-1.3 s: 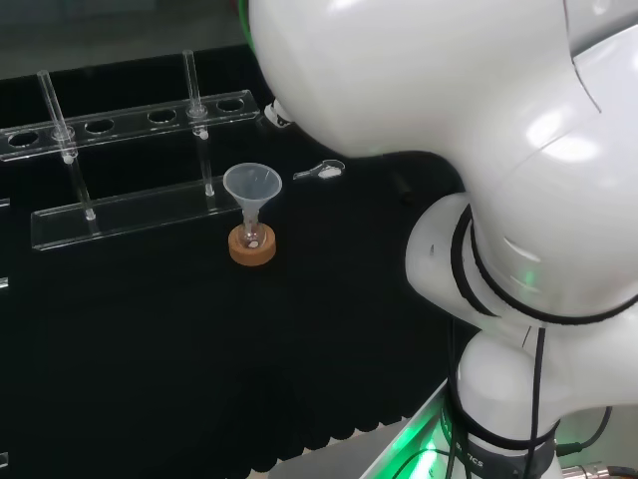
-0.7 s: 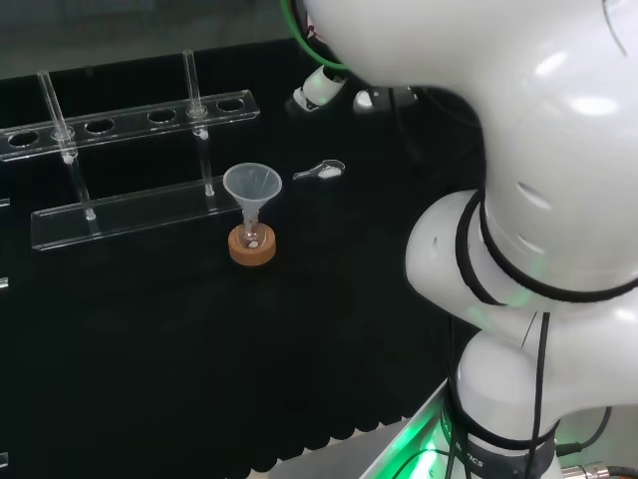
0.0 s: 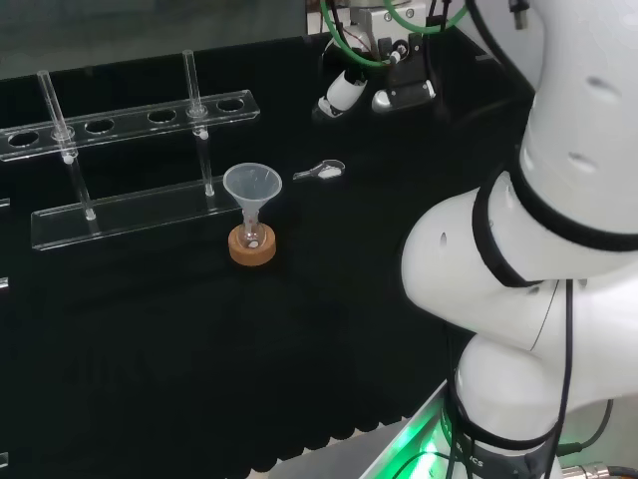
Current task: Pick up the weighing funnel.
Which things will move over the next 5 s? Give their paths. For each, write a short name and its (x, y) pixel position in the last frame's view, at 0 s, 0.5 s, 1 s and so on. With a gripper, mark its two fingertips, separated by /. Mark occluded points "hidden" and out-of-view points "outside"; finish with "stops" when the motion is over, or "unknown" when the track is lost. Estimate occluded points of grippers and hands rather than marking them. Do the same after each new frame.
robot gripper: (319, 115)/(378, 104) (314, 127)/(370, 115) (313, 151)/(361, 137) (320, 168)/(363, 150) (325, 173)/(367, 155) (327, 175)/(368, 158) (327, 177)/(366, 161) (327, 180)/(364, 163) stops

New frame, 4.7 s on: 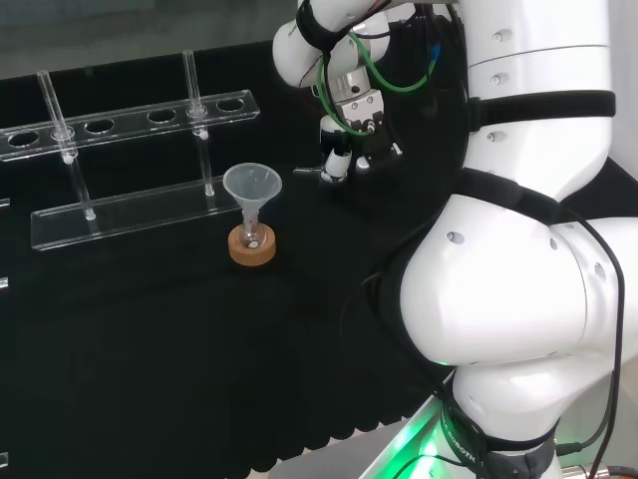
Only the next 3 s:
clear glass weighing funnel with white powder: (321, 171) (322, 169) (322, 167) (323, 165) (329, 156) (335, 146) (343, 134)
robot gripper: (328, 184)/(361, 166) (328, 181)/(362, 166) (328, 179)/(364, 166) (328, 177)/(365, 167) (334, 168)/(371, 164) (340, 159)/(379, 160) (349, 149)/(388, 155)

